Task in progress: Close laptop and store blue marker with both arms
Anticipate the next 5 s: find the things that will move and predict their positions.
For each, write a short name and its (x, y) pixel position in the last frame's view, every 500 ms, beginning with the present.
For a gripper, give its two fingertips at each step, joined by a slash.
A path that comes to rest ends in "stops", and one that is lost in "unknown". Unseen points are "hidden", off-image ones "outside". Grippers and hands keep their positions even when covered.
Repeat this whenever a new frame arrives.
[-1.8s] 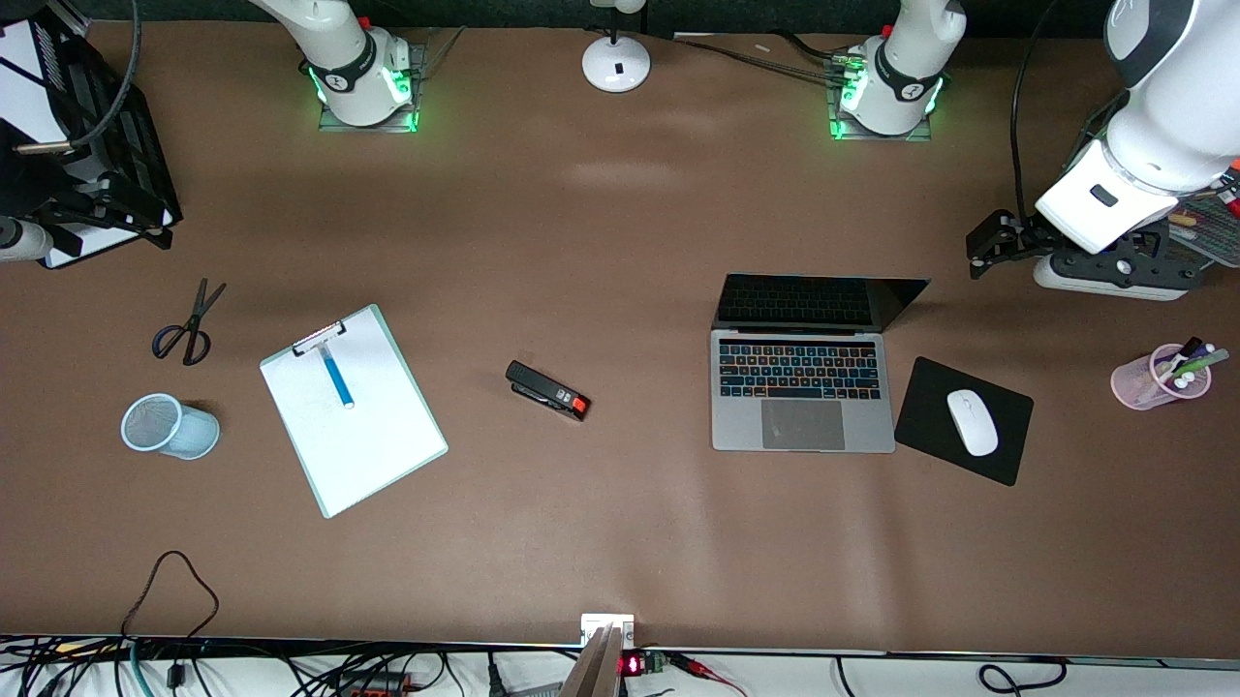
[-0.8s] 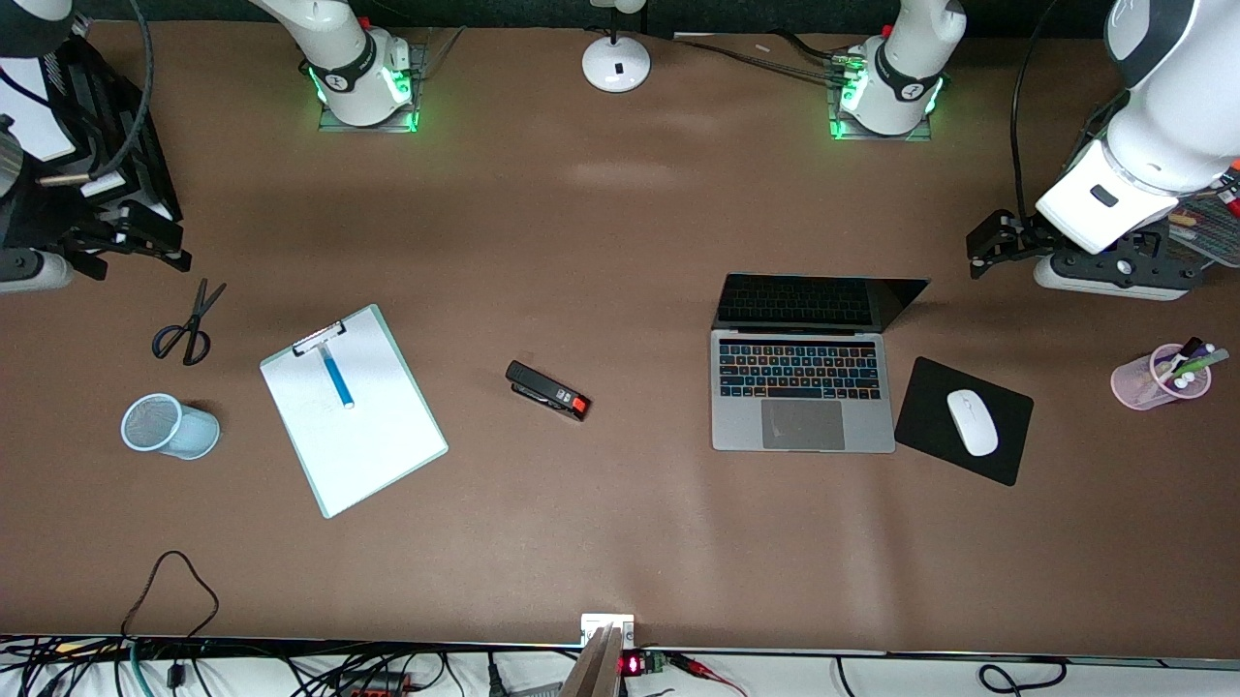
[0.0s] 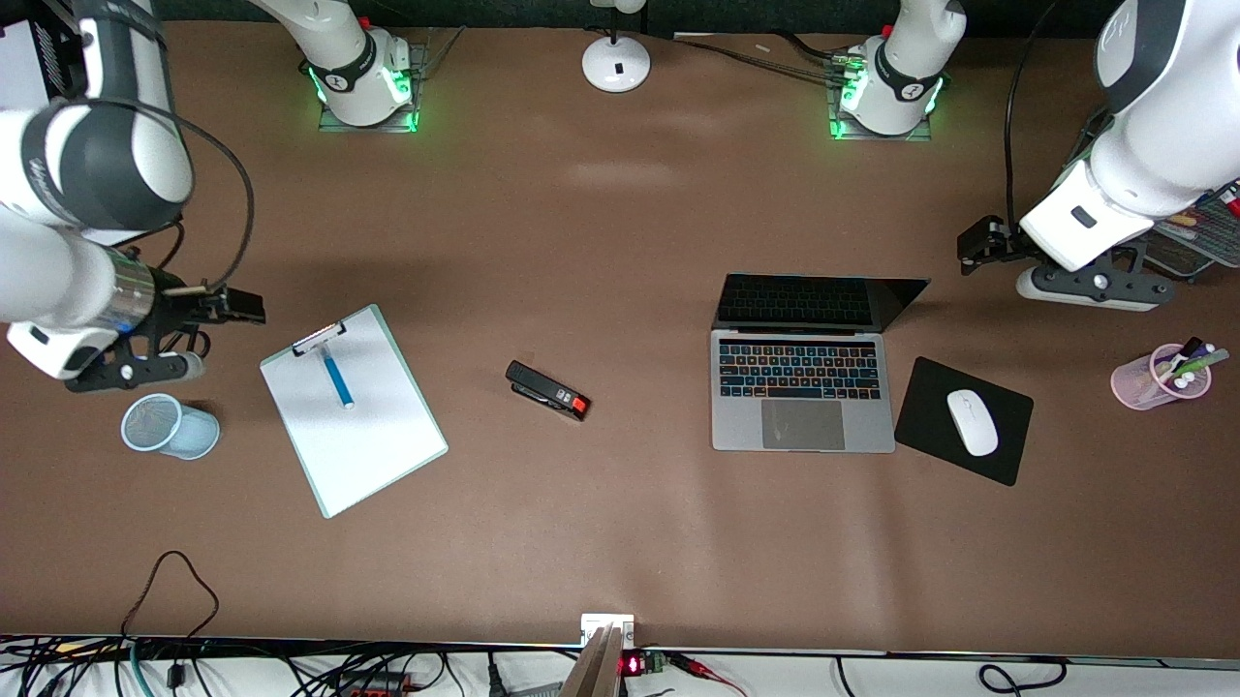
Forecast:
blue marker: (335, 376) (335, 376) (335, 376) (335, 376) (335, 376) (335, 376) (335, 376) (335, 376) (335, 376) (302, 386) (204, 408)
silver laptop: (806, 362) (806, 362) (806, 362) (806, 362) (806, 362) (806, 362) (806, 362) (804, 379) (804, 388) stops
robot's left gripper: (964, 270)/(1038, 278) (970, 276)/(1046, 285) (979, 242)/(1023, 248) (952, 216)/(953, 216) (868, 214)/(868, 214) (821, 221)/(821, 221) (813, 266)/(814, 266) (823, 306)/(823, 306) (826, 342)/(826, 343) (828, 367)/(829, 367) (816, 392)/(817, 392)
robot's right gripper: (188, 327)/(253, 318) (233, 374)/(287, 358) (275, 407)/(310, 388) (318, 410)/(344, 393) (320, 413)/(340, 400) (327, 412)/(345, 401) (333, 411)/(350, 400) (336, 409)/(346, 403) (337, 408)/(348, 401) (320, 418)/(328, 412) (223, 422)/(233, 414)

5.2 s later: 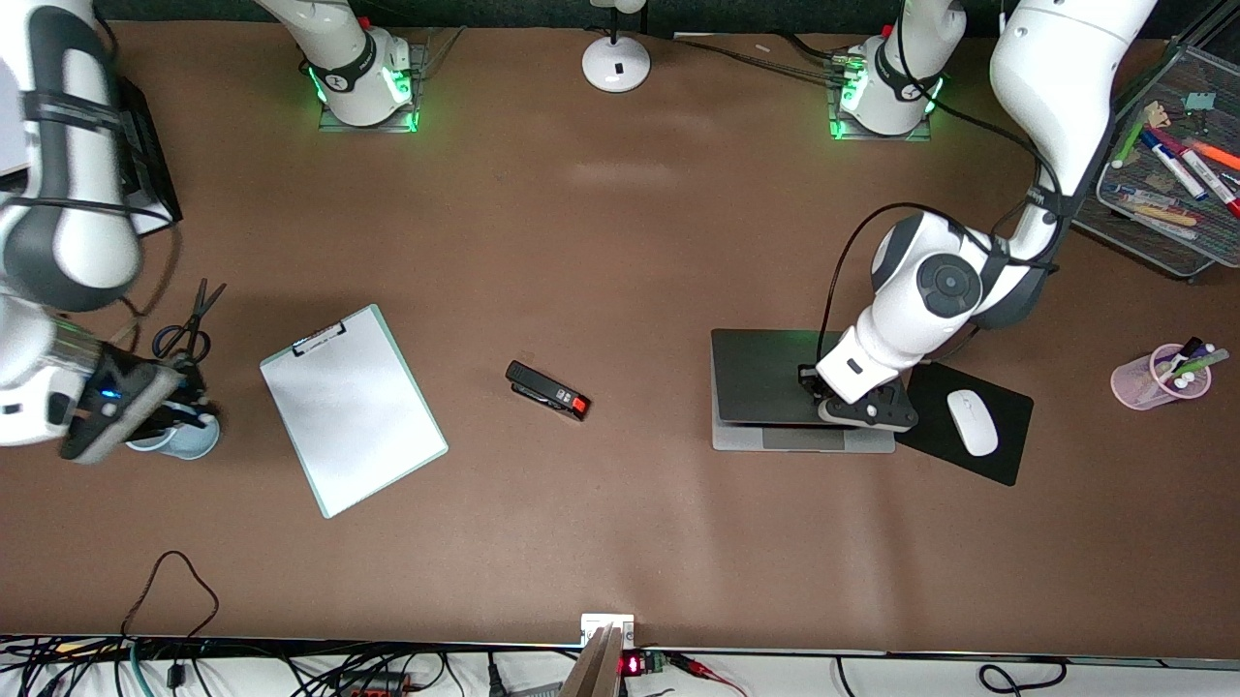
blue marker: (170, 412) (114, 407) (118, 410) (135, 413) (150, 420) (168, 435) stops
robot's left gripper: (814, 402)/(815, 402) (801, 415)/(801, 415) (793, 418)/(794, 418) (798, 421)/(799, 422) (836, 381)/(858, 384) (862, 312)/(933, 321) (940, 312)/(1013, 320) (957, 269)/(1037, 274) (968, 282)/(1042, 289) (963, 259)/(1038, 270) (963, 258)/(1040, 270)
robot's right gripper: (193, 422)/(202, 413) (129, 424)/(138, 412) (133, 425)/(140, 414) (144, 423)/(151, 412) (161, 422)/(167, 412) (125, 435)/(152, 394) (68, 419)/(101, 359) (92, 400)/(135, 351) (92, 342)/(150, 305) (132, 325)/(200, 309) (125, 323)/(195, 308)

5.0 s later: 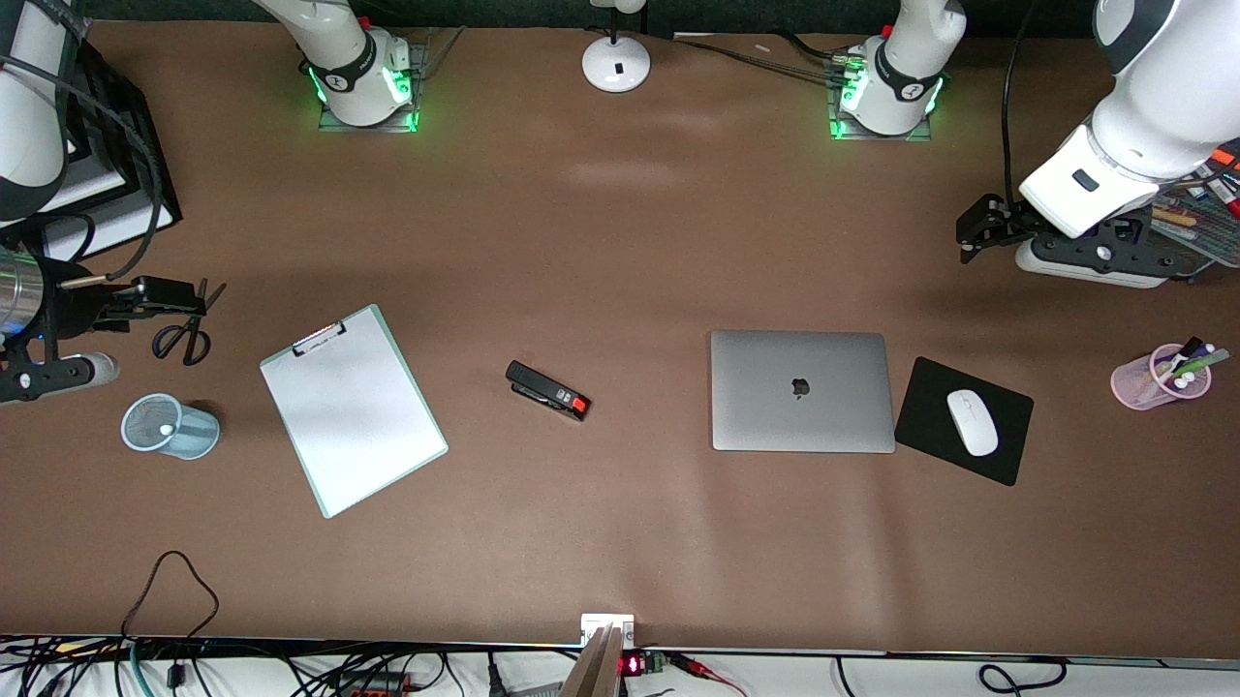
robot's right gripper: (124, 323)/(195, 308) (83, 316)/(159, 306) (21, 292)/(105, 283) (4, 314)/(91, 307) outside/(80, 307) (22, 290)/(107, 279) (30, 286)/(115, 275) (26, 257)/(111, 255) (36, 253)/(119, 253) (46, 238)/(128, 238) (45, 237)/(127, 238)

